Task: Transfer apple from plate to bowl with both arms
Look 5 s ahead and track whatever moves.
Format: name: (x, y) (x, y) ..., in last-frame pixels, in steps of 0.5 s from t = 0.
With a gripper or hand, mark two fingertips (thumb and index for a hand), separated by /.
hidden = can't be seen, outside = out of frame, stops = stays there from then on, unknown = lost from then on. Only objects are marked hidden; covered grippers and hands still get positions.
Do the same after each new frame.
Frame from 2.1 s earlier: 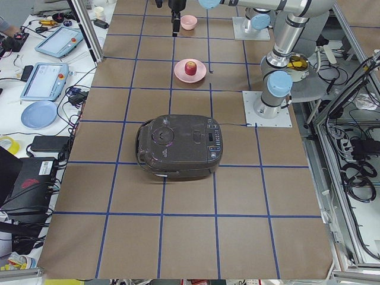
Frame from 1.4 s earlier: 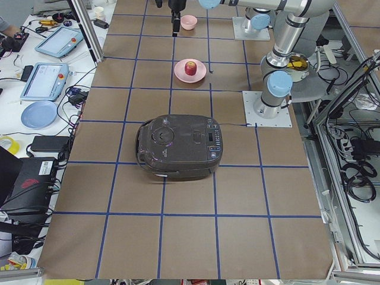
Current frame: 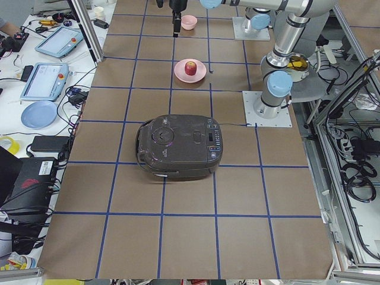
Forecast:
left gripper: (176, 37)/(176, 34) (176, 38)/(176, 34) (176, 39)/(176, 34) (176, 38)/(176, 34) (176, 38)/(176, 34) (176, 38)/(176, 35) (175, 40)/(176, 36) (175, 42)/(176, 38) (179, 50)/(180, 45) (184, 59)/(184, 54) (188, 68)/(188, 62)
human hand: (14, 34)/(18, 32) (10, 36)/(14, 35) (10, 36)/(15, 35) (11, 35)/(16, 33) (12, 33)/(16, 31) (11, 34)/(16, 31) (8, 35)/(14, 33) (6, 37)/(12, 35) (5, 38)/(10, 36) (4, 38)/(9, 37) (3, 39)/(7, 37)

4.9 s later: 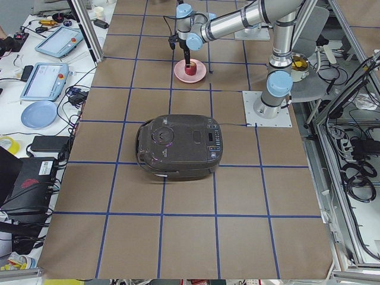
red apple: (191, 68) (191, 68) (189, 67) (186, 65) (182, 60) (177, 53) (174, 48) (176, 48) (179, 47) (182, 44) (185, 42)
left gripper: (188, 68)/(188, 62) (190, 72)/(190, 66) (189, 71)/(189, 64) (188, 69)/(188, 62) (184, 64)/(184, 57) (179, 58)/(179, 51) (176, 53)/(176, 46) (180, 52)/(177, 46) (184, 49)/(180, 44) (188, 46)/(183, 41) (191, 43)/(186, 38)
right gripper: (188, 17)/(188, 12) (188, 21)/(188, 16) (188, 22)/(188, 18) (188, 22)/(188, 19) (187, 26)/(187, 24) (186, 32)/(186, 29) (185, 36)/(185, 34) (186, 38)/(186, 35) stops

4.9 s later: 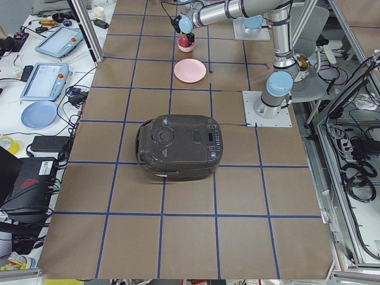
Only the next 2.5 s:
left gripper: (191, 43)/(186, 38) (189, 42)/(185, 37) (186, 40)/(184, 36) (184, 39)/(183, 34) stops

